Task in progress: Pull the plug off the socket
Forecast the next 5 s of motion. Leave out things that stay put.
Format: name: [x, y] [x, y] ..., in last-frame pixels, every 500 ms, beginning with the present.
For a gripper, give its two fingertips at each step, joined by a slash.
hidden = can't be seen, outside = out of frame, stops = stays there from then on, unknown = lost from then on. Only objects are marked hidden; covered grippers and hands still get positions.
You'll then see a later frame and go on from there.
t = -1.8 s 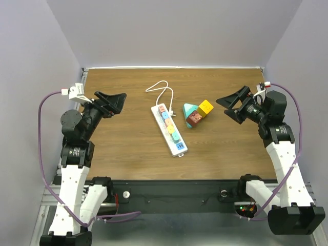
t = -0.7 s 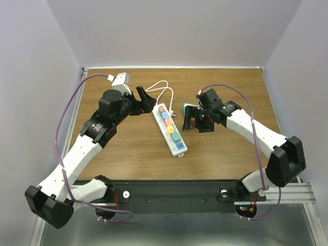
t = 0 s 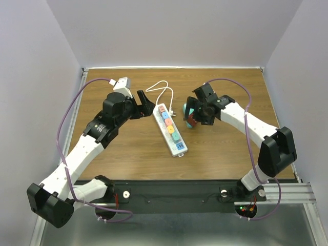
teal triangular socket: [191, 114] hidden hidden hidden hidden [202, 95] stops
dark red cube adapter: [194, 118] hidden hidden hidden hidden hidden [212, 93] stops
robot's left gripper: [138, 106]/[154, 104] [135, 109]/[150, 107] [131, 109]/[146, 105] [126, 111]/[142, 107] [137, 118]/[152, 115] [168, 122]/[168, 122] [178, 120]/[178, 120] [171, 110]/[171, 110] [160, 108]/[160, 108] [159, 114]/[159, 114] [160, 122]/[160, 122]
robot's right gripper: [185, 119]/[202, 123] [182, 118]/[197, 122] [179, 127]/[190, 129] [189, 115]/[199, 118] [200, 99]/[210, 101] [197, 117]/[209, 118] [190, 129]/[201, 128] [180, 138]/[191, 135] [182, 146]/[182, 146] [181, 133]/[181, 133] [185, 142]/[185, 142]

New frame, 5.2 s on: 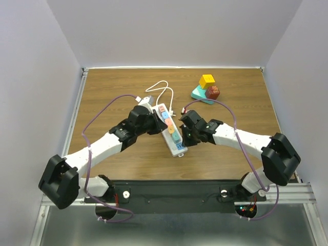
robot's left gripper: [166, 125]/[166, 125] [176, 135]/[179, 134] [155, 106]/[160, 104] [155, 101]/[160, 99] [162, 97]/[166, 95] [157, 102]/[162, 99] [154, 104]/[162, 102] [156, 105]/[165, 102] [161, 109]/[165, 108] stops
robot's right gripper: [183, 144]/[183, 144] [179, 147]/[179, 147] [178, 150]/[178, 150] [166, 133]/[166, 133] [165, 130]/[165, 130] [167, 134]/[167, 134] [167, 133]/[167, 133] [167, 133]/[167, 133] [167, 132]/[167, 132] [167, 135]/[167, 135] [166, 134]/[166, 134]

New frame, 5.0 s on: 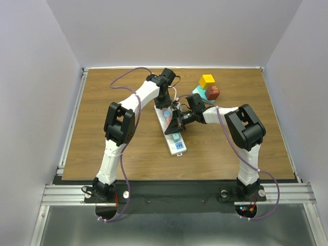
dusty pink plug: [165, 108] [165, 107] [166, 104] [151, 87] [117, 86] [113, 98] [116, 108] [120, 112] [121, 115] hidden hidden
robot's left gripper: [161, 108]/[166, 107] [162, 108]/[167, 107] [161, 105]/[166, 104] [155, 88]/[160, 86] [115, 88]/[118, 85] [109, 98]/[111, 94] [109, 104]/[111, 100] [110, 108]/[113, 101] [151, 93]/[157, 89] [163, 111]/[169, 109] [164, 115]/[171, 113]

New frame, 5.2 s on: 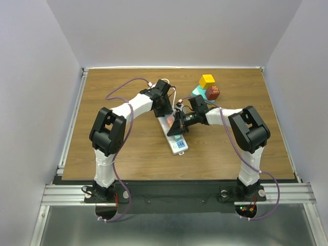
white power strip: [171, 129] [171, 128] [172, 127] [172, 127] [172, 127] [174, 128] [175, 128] [174, 128] [169, 129] [164, 129] [163, 130]
blue plug: [167, 113] [170, 104] [173, 93] [128, 102] [112, 104] [110, 109] [108, 112] hidden hidden [108, 112] [108, 112]
robot's left gripper: [164, 116]/[171, 113] [165, 114]/[171, 113] [169, 91]/[175, 90] [125, 101]/[130, 98] [108, 103]/[113, 100] [106, 108]/[112, 104] [110, 97]/[116, 94] [141, 106]/[142, 106] [147, 110]/[152, 108] [157, 111]/[166, 111] [159, 113]/[168, 115]
robot's right gripper: [168, 136]/[168, 136] [168, 135]/[168, 135] [168, 134]/[168, 134] [168, 135]/[168, 135] [169, 134]/[169, 134] [172, 136]/[172, 136] [181, 133]/[181, 133] [195, 141]/[195, 141] [178, 148]/[178, 148] [166, 144]/[166, 144] [173, 147]/[173, 147]

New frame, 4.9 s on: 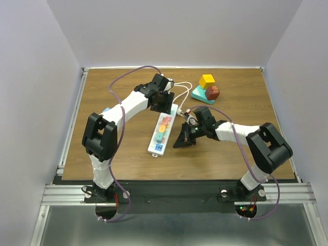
white power strip: [163, 130] [163, 130] [163, 130] [163, 130] [163, 129] [162, 127] [161, 123] [160, 121] [161, 123] stops
salmon plug: [165, 121] [165, 121] [165, 121] [165, 121] [165, 121] [163, 119] stops
robot's left gripper: [161, 111]/[170, 113] [158, 116]/[165, 118] [160, 117]/[167, 120] [164, 120]/[169, 122] [163, 120]/[168, 122] [162, 118]/[167, 120] [161, 117]/[166, 119] [159, 111]/[164, 112] [161, 115]/[166, 116] stops
robot's right gripper: [173, 147]/[173, 147] [167, 141]/[167, 141] [159, 135]/[159, 135] [156, 138]/[156, 138] [156, 137]/[156, 137] [156, 137]/[156, 137] [154, 137]/[154, 137] [157, 145]/[157, 145] [161, 148]/[161, 148] [156, 142]/[156, 142] [151, 135]/[151, 135]

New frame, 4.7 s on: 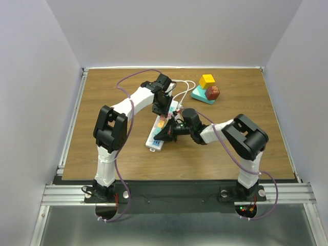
salmon plug: [163, 117] [163, 116] [162, 116] [163, 116] [154, 107] [144, 98] [127, 92] [120, 99] [118, 107] hidden [117, 108]
robot's left gripper: [162, 116]/[167, 117] [161, 114]/[166, 115] [162, 114]/[167, 116] [162, 115]/[167, 116] [161, 114]/[166, 115] [163, 104]/[168, 105] [122, 88]/[127, 87] [119, 100]/[125, 99] [123, 98]/[136, 96] [159, 109]/[171, 113] [154, 118]/[166, 123]
robot's right gripper: [153, 139]/[153, 139] [150, 134]/[150, 134] [149, 128]/[149, 128] [152, 126]/[152, 126] [153, 126]/[153, 126] [152, 127]/[152, 127] [154, 134]/[154, 134] [159, 138]/[159, 138] [161, 139]/[161, 139] [162, 141]/[164, 142] [164, 142]/[165, 143]

